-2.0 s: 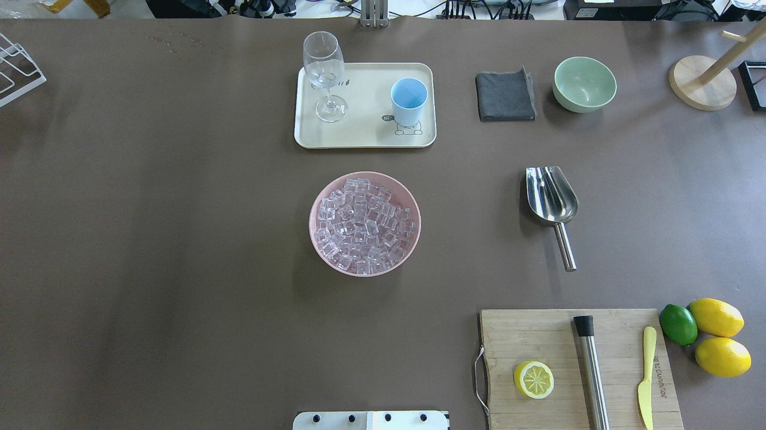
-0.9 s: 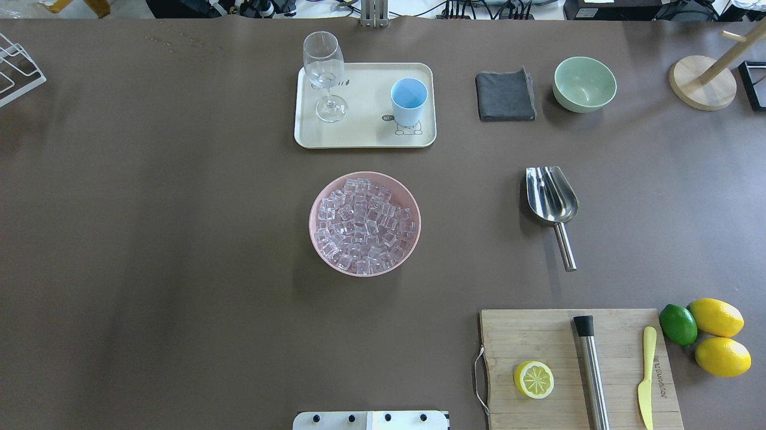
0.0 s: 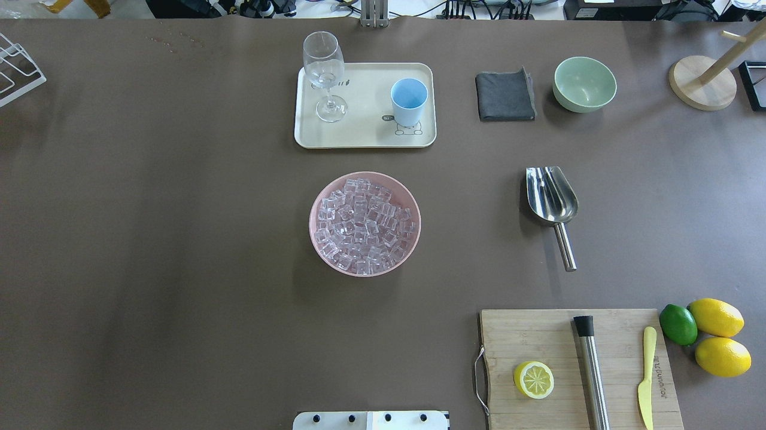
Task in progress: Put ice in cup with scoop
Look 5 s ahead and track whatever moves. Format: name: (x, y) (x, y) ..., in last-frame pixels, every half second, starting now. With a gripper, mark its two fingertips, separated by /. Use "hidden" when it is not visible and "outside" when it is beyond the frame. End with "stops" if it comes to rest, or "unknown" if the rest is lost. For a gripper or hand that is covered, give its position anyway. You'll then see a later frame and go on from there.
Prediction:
robot's left gripper: outside outside outside outside outside outside (3, 141)/(32, 168) (93, 134)/(110, 171) (171, 150)/(176, 190) (209, 168)/(205, 210) (246, 182)/(241, 224)
robot's right gripper: outside outside (743, 150)/outside (660, 170)/(708, 171) (599, 201)/(647, 200) (569, 231)/(617, 232) (548, 251)/(594, 252) (544, 250)/(589, 251) (544, 256)/(587, 256) (545, 259)/(584, 259) (550, 261)/(572, 260)

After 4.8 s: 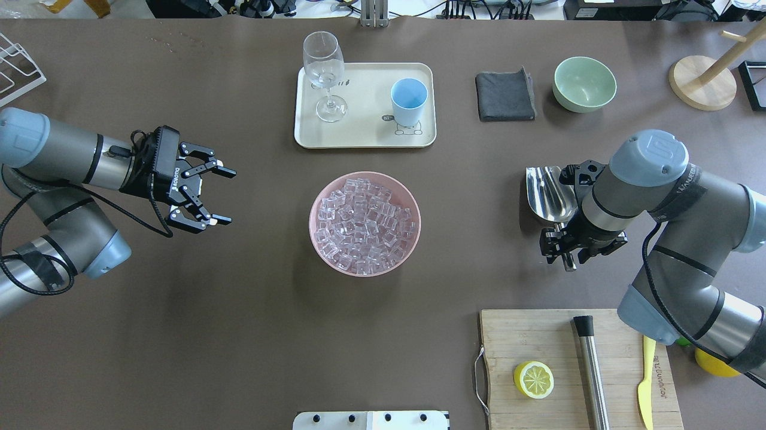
metal ice scoop: (554, 209) (555, 209) (557, 209) (567, 199) (583, 169) (583, 149) (584, 130) (577, 123) (571, 128) (499, 143) (451, 162)
robot's left gripper: (235, 177)/(229, 220) (261, 188)/(256, 231) (282, 197)/(278, 240) (291, 198)/(288, 240) (297, 198)/(294, 239) (298, 202)/(295, 244) (301, 202)/(297, 244) (308, 204)/(305, 245) stops
robot's right gripper: (547, 260)/(579, 260) (555, 261)/(566, 261) (556, 262)/(566, 261) (570, 256)/(580, 255) (612, 220)/(621, 216) (658, 186)/(664, 179) (647, 168)/(650, 159) (637, 160)/(640, 150) (639, 166)/(643, 157) (565, 183)/(569, 173) (516, 204)/(523, 193)

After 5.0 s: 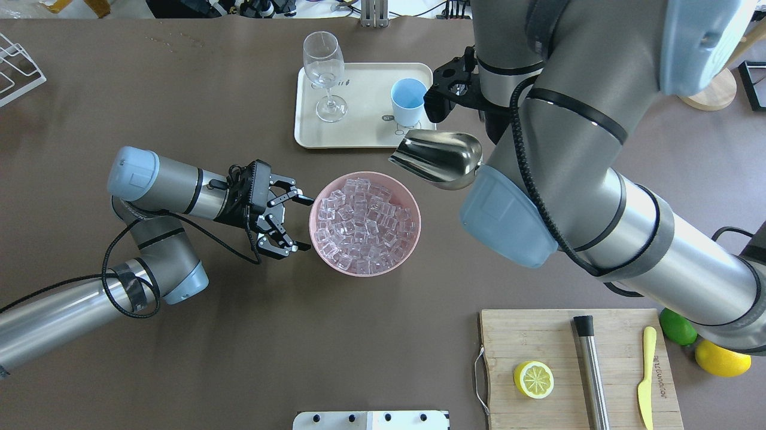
robot's right gripper: (518, 202)/(524, 192) (511, 232)/(518, 220) (501, 243)/(507, 232) (489, 248)/(496, 237) (482, 259)/(488, 248) (475, 267)/(481, 256) (466, 273)/(473, 262) (465, 276)/(472, 266) (456, 274)/(463, 264) (446, 271)/(454, 261) (443, 269)/(450, 260)

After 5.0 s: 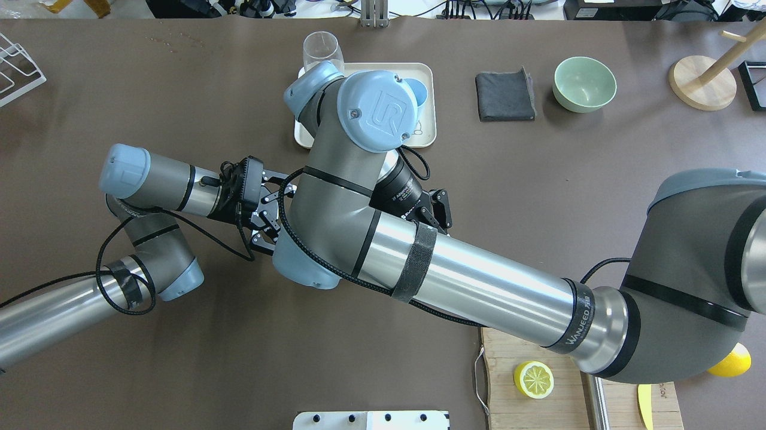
pink bowl of ice cubes: hidden hidden hidden (352, 217) (352, 217) (350, 215) (346, 211) (343, 208) stops
clear ice cube: hidden hidden hidden hidden hidden hidden hidden (337, 204) (336, 201) (334, 195) (335, 188)
robot's left gripper: (309, 202)/(305, 244) (309, 202)/(304, 243) (308, 202)/(304, 243) (308, 201)/(304, 243) (307, 201)/(303, 243) (301, 198)/(296, 239) (297, 195)/(292, 237) stops
robot's right gripper: (443, 269)/(450, 260) (434, 266)/(441, 256) (430, 263)/(437, 254) (429, 261)/(435, 252) (428, 260)/(434, 251) (420, 256)/(426, 247) (415, 250)/(421, 240) (415, 244)/(421, 235) (416, 239)/(422, 230) (421, 236)/(425, 227) (420, 232)/(424, 222)

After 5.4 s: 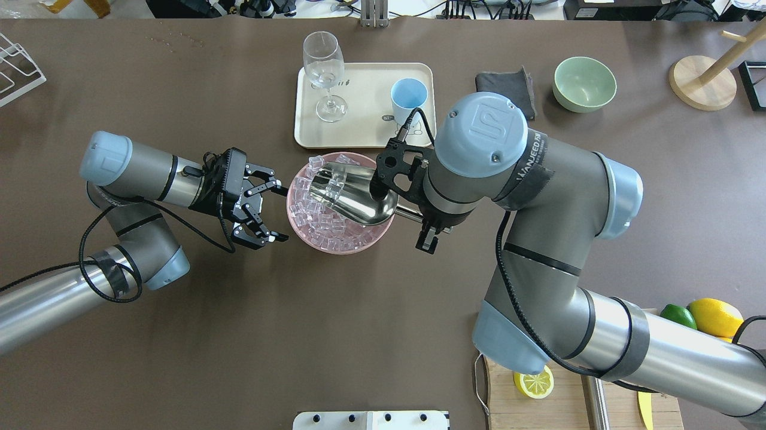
metal ice scoop: (365, 197) (382, 184) (425, 138) (465, 102) (468, 104) (463, 112) (452, 115) (442, 115) (448, 115) (445, 108) (443, 106)
clear ice cube: (335, 182) (347, 174) (402, 136) (458, 109) (466, 112) (460, 117) hidden hidden (436, 105) (424, 95) hidden
robot's left gripper: (293, 197)/(287, 238) (283, 193)/(278, 234) (255, 174)/(251, 214) (218, 158)/(222, 193) (162, 149)/(176, 178) (71, 133)/(97, 154) outside/(9, 137) outside outside stops
robot's right gripper: (427, 232)/(431, 222) (442, 223)/(446, 212) (479, 184)/(484, 174) (508, 155)/(515, 148) (506, 151)/(514, 144) (502, 161)/(510, 155) (483, 153)/(491, 148) (479, 150)/(488, 145) (481, 149)/(490, 144) (480, 141)/(489, 137) (469, 135)/(479, 131)

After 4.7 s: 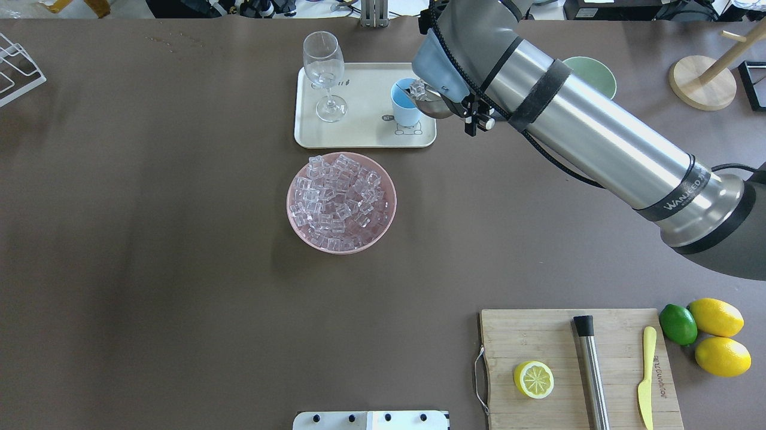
metal ice scoop: (440, 104) (444, 107) (462, 111) (504, 117) (545, 122) (575, 134) (576, 162) (556, 206) (546, 230) stops
clear ice cube: (418, 90) hidden hidden hidden hidden (409, 103) stops
robot's right gripper: (471, 136)/(481, 132) (472, 137)/(482, 133) (486, 143)/(495, 138) (552, 164)/(561, 158) (589, 179)/(598, 173) (588, 196)/(600, 195) (567, 230)/(578, 231) (549, 270)/(560, 271) (549, 287)/(560, 287) stops

